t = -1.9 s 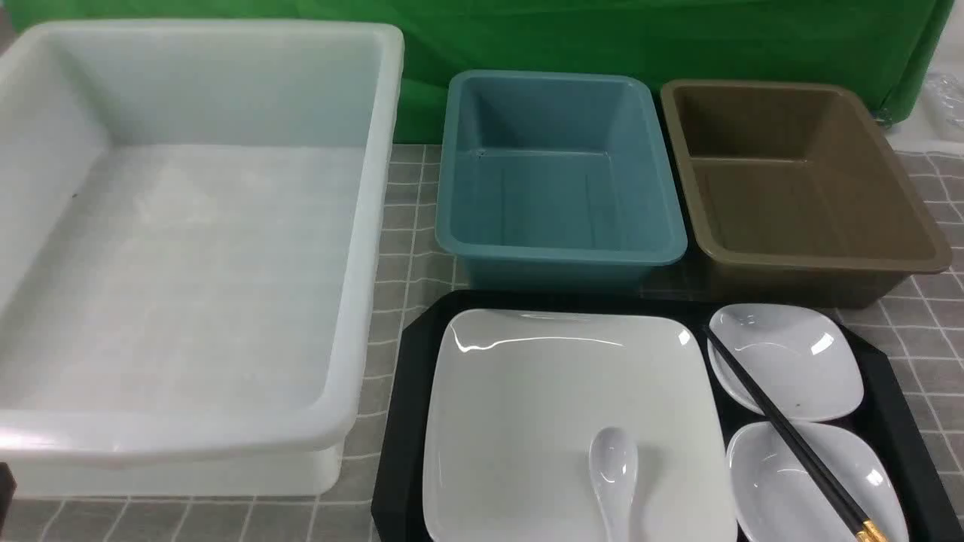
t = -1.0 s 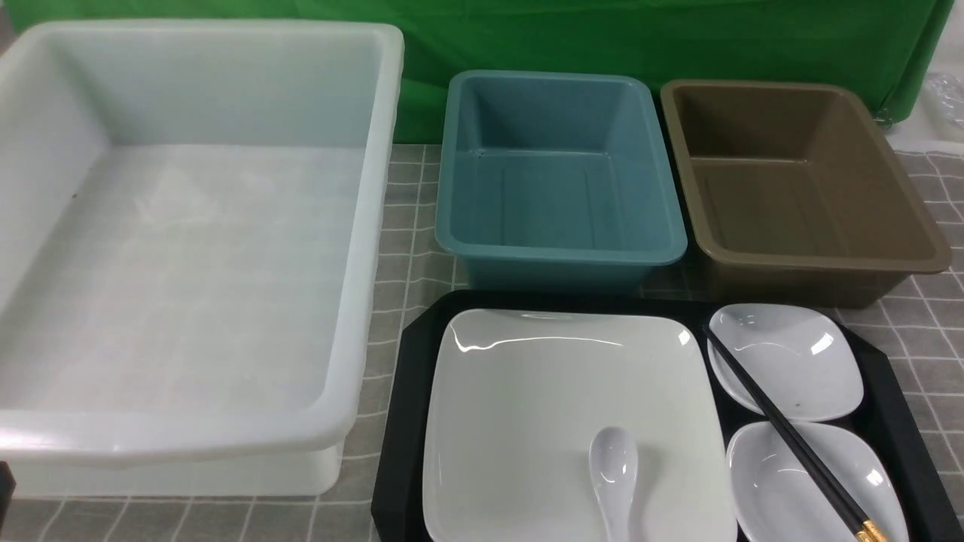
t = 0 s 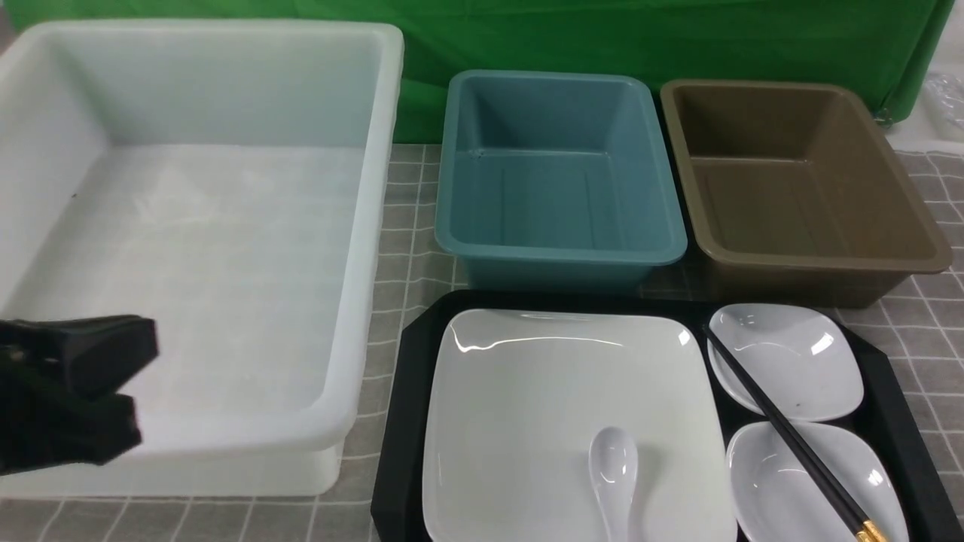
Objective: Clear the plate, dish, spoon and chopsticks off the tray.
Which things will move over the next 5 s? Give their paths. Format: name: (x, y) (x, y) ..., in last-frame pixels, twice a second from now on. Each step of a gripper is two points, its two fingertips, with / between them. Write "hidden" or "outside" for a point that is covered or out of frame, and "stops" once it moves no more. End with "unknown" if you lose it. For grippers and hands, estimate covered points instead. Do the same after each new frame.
black chopsticks with gold bands: (798, 440) (798, 440) (798, 440) (798, 440) (796, 417) (792, 362) (778, 228) (754, 96) (743, 224) stops
robot's left gripper: (137, 333)/(137, 333) (223, 320)/(224, 320) (232, 319)/(233, 320) (233, 318)/(233, 318) (228, 315)/(228, 316) (224, 299)/(225, 300) (185, 131)/(186, 131) (221, 188)/(222, 189) (215, 204)/(216, 204) (239, 293)/(240, 294) (242, 306)/(243, 307)
robot's right gripper: outside outside (948, 475)/outside (827, 492)/(868, 473) (809, 500)/(855, 485) (833, 506)/(847, 498) (779, 203)/(795, 202) (736, 143)/(749, 145) (741, 149)/(774, 152) (758, 238)/(772, 232) outside/(809, 525)

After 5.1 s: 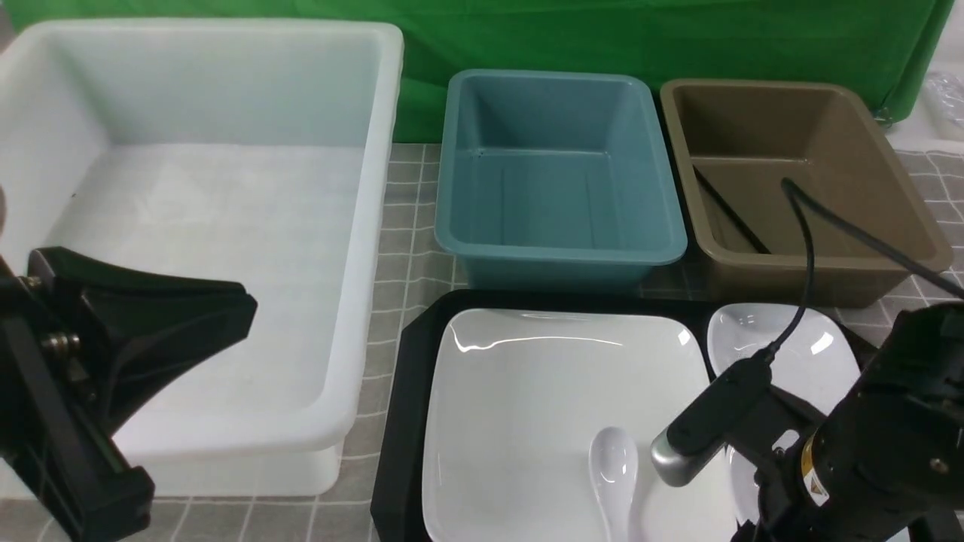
small white dish: (816, 489) (816, 489) (820, 438) (347, 228) (209, 309) (238, 368) (236, 378) stops
robot's left gripper: (242, 308)/(243, 308) (243, 309)/(243, 310) (244, 313)/(244, 313) outside outside outside outside outside (107, 226)/(108, 226) (115, 227)/(116, 228) (120, 248)/(121, 248)
robot's right gripper: outside/(798, 529) outside/(777, 523) (804, 511)/(810, 505) (317, 215)/(324, 204) (195, 358)/(198, 350) (231, 399)/(245, 360) (212, 317)/(237, 273) (718, 329)/(732, 312) (752, 422)/(773, 391) (736, 410)/(753, 380) (744, 379)/(748, 372)

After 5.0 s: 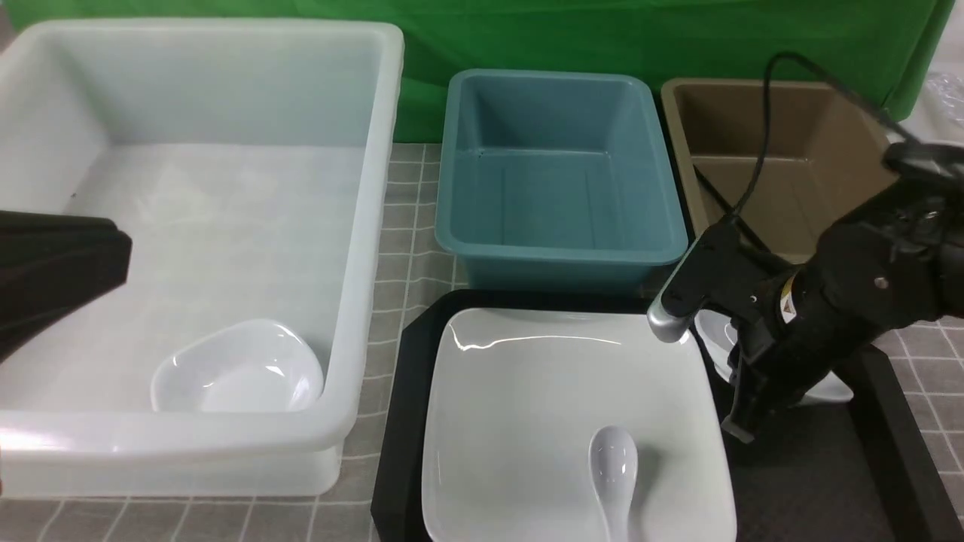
small white dish: (771, 349) (539, 120) (200, 241) (232, 322) (230, 334) (233, 373) (233, 373) hidden hidden hidden hidden
robot's left gripper: (120, 248)/(121, 248) (30, 247)/(31, 247) outside outside outside outside (68, 365)/(68, 365) (426, 449)/(427, 449) (637, 527)/(660, 540) (575, 502)/(628, 534) (595, 491)/(614, 507)
robot's right gripper: (744, 379)/(748, 372) (520, 152)/(526, 141) (177, 287)/(180, 277) (206, 355)/(209, 347) (201, 364)/(206, 351) (206, 382)/(225, 349) (424, 94)/(428, 89) (945, 394)/(952, 389) outside stops

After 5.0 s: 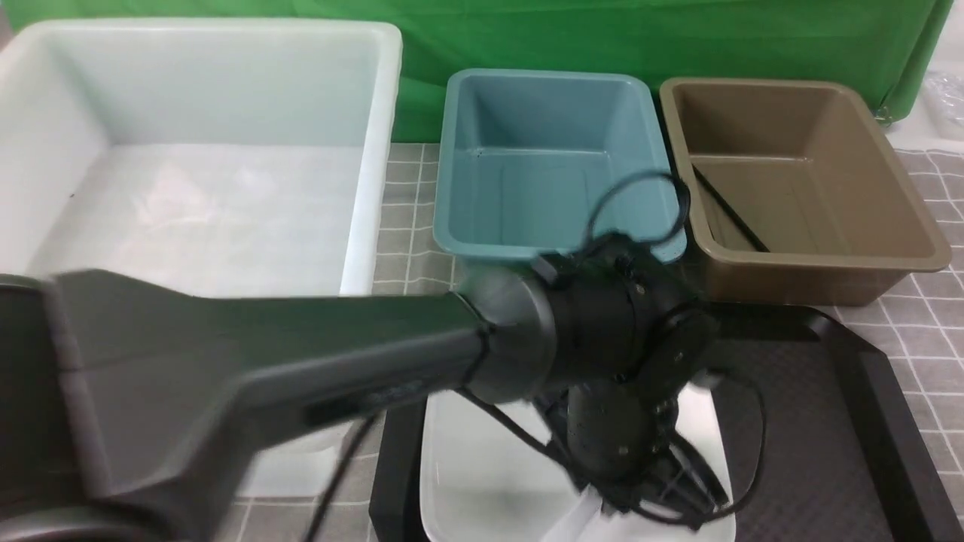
white soup spoon: (602, 485) (567, 103) (539, 158) (600, 230) stops
large white square plate: (577, 434) (577, 434) (577, 434) (577, 434) (577, 434) (577, 434) (577, 434) (579, 426) (571, 410) (586, 396) (640, 304)
robot's left gripper: (595, 491)/(614, 507) (576, 87)/(595, 94) (533, 172)/(550, 181) (514, 130)/(538, 144) (483, 447)/(484, 457) (479, 493)/outside (461, 505)/outside (469, 502)/outside (469, 502)/(460, 535) (520, 485)/(519, 490) (548, 374)/(548, 381)

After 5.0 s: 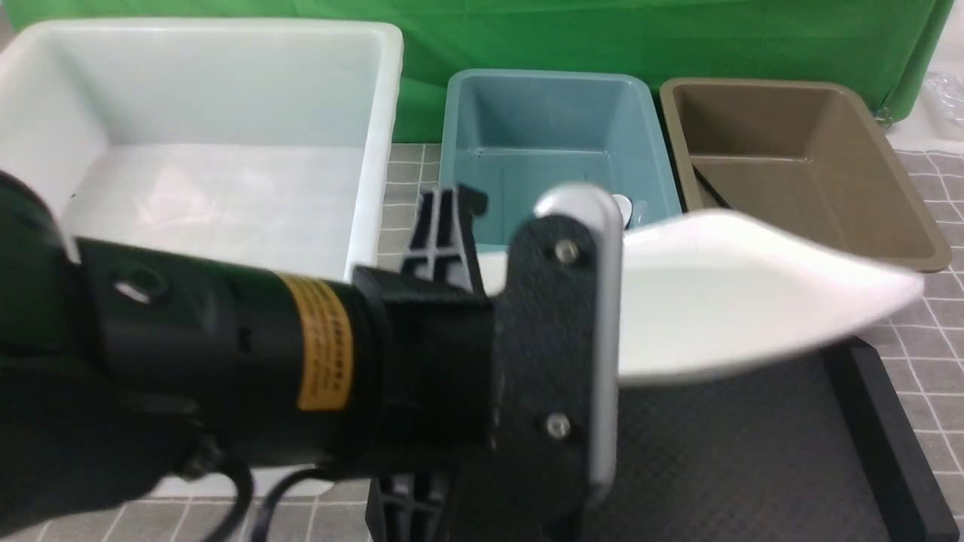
large white square plate: (640, 304) (323, 160) (143, 172) (114, 225) (122, 233) (134, 240) (142, 241) stops
robot's left gripper: (548, 374)/(548, 381) (325, 118)/(328, 123) (190, 213)/(192, 215) (211, 258)/(214, 260) (216, 285)/(231, 298) (226, 276)/(253, 294) (204, 69)/(206, 70) (105, 244)/(106, 245) (158, 348)/(159, 349) (165, 368)/(166, 369) (165, 366)/(165, 367)
robot's right gripper: outside outside outside outside outside (957, 340)/(962, 335) (956, 341)/(962, 335) (953, 344)/(957, 340) outside outside outside

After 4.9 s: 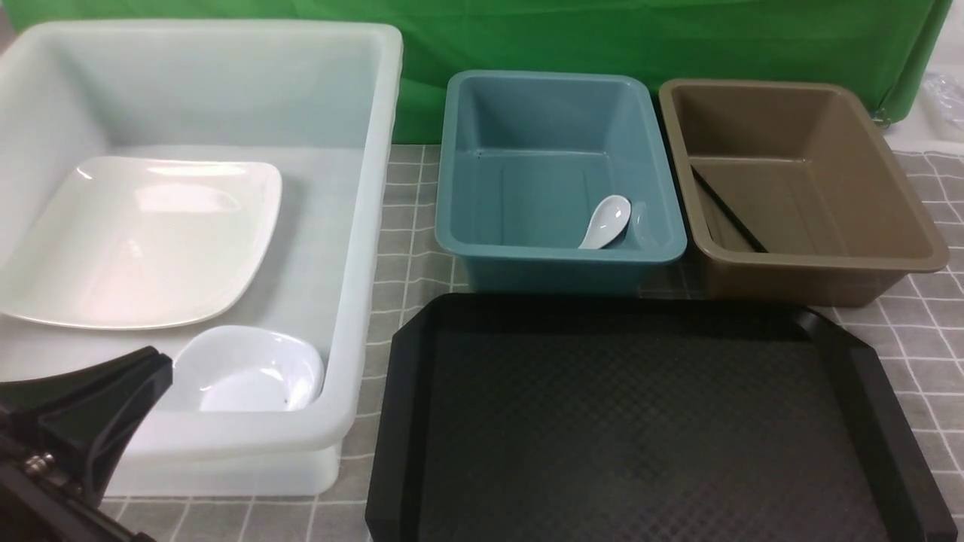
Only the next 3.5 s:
robot's left gripper: (165, 366)/(165, 367) (165, 366)/(165, 367) (165, 366)/(165, 367) (164, 366)/(165, 366) outside outside stops

